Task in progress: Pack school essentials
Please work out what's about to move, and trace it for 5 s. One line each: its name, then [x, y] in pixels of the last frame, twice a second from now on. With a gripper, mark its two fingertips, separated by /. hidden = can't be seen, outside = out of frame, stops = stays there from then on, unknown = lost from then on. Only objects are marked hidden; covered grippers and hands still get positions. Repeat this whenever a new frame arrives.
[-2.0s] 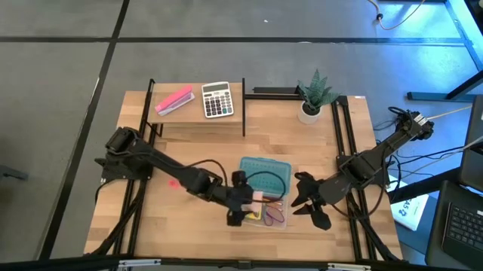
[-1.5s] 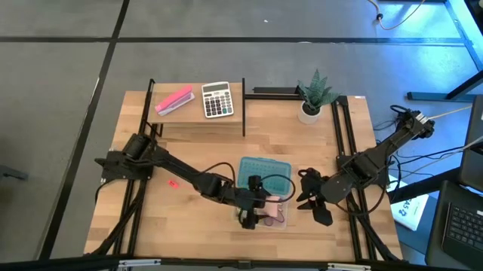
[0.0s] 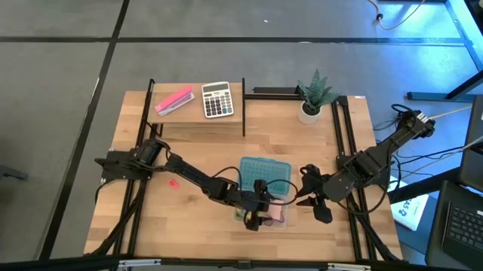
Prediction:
robot's left gripper: [275, 200]/[272, 218] [275, 201]/[272, 219] [275, 199]/[272, 220] [261, 181]/[262, 203] [210, 173]/[220, 191] [178, 179]/[196, 190] [175, 176]/[181, 194] [167, 170]/[170, 189] [175, 169]/[174, 187] [173, 171]/[172, 190] [174, 173]/[172, 192]

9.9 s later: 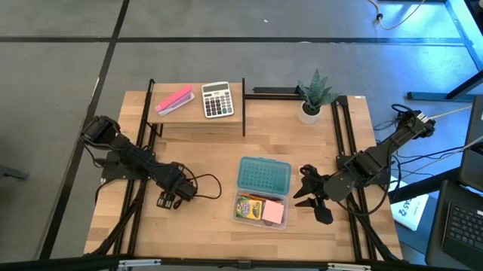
robot's left gripper: [175, 182]/[171, 192] [175, 183]/[172, 190] [175, 184]/[173, 190] [179, 184]/[177, 190] [179, 184]/[178, 190] [174, 182]/[172, 189] [176, 184]/[174, 190] [176, 185]/[174, 190] [177, 186]/[176, 190] [187, 191]/[185, 195] [205, 190]/[204, 195]

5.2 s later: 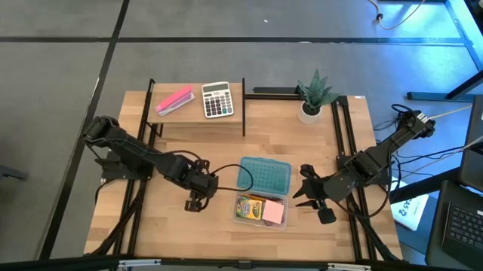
pink sticky note pad: [273, 212] [273, 212] [273, 212] [270, 211] [263, 211] stops
pencil case with teal lid: [262, 193] [262, 193] [262, 193] [259, 193] [252, 192] stops
robot's left gripper: [207, 188]/[206, 193] [207, 187]/[207, 191] [207, 187]/[207, 191] [207, 187]/[207, 191] [208, 187]/[207, 191] [219, 191]/[219, 195] [235, 194]/[234, 198] [236, 192]/[235, 196] [236, 191]/[235, 195] [235, 192]/[234, 197] [234, 193]/[233, 199]
robot's right gripper: [296, 206]/[294, 198] [299, 200]/[298, 193] [299, 200]/[300, 194] [291, 204]/[291, 199] [277, 202]/[278, 196] [277, 206]/[277, 202] [276, 203]/[276, 198] [277, 204]/[276, 199] [278, 206]/[277, 201] stops

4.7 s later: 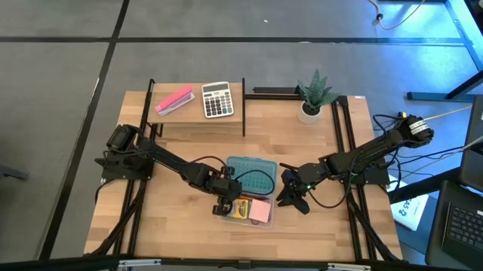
robot's left gripper: [235, 192]/[234, 198] [229, 191]/[228, 197] [219, 173]/[220, 179] [219, 170]/[219, 171] [214, 173]/[214, 173] [213, 172]/[213, 172] [218, 165]/[218, 165] [222, 170]/[222, 170] [212, 191]/[212, 191] [210, 195]/[211, 197] [219, 190]/[222, 193]
robot's right gripper: [278, 206]/[277, 201] [282, 205]/[281, 200] [289, 195]/[287, 190] [288, 195]/[286, 190] [285, 172]/[285, 172] [285, 164]/[285, 164] [285, 165]/[285, 165] [282, 161]/[282, 161] stops

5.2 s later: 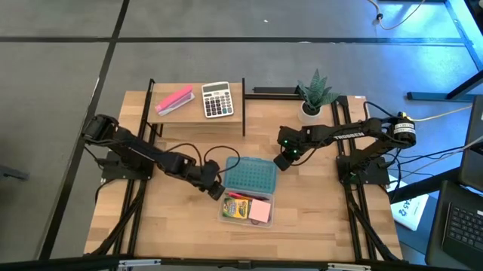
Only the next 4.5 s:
pink sticky note pad: [260, 211] [260, 211] [259, 211] [259, 211] [259, 211] [259, 211] [251, 223] [246, 229] stops
pencil case with teal lid: [248, 192] [248, 192] [248, 192] [248, 192] [248, 192] [248, 192] [248, 199] stops
robot's right gripper: [282, 161]/[282, 161] [281, 161]/[281, 161] [281, 161]/[281, 161] [280, 160]/[280, 160] [280, 160]/[280, 160] [280, 160]/[280, 160] [279, 160]/[280, 160] [278, 167]/[278, 167] [274, 180]/[274, 180] [271, 180]/[271, 180]

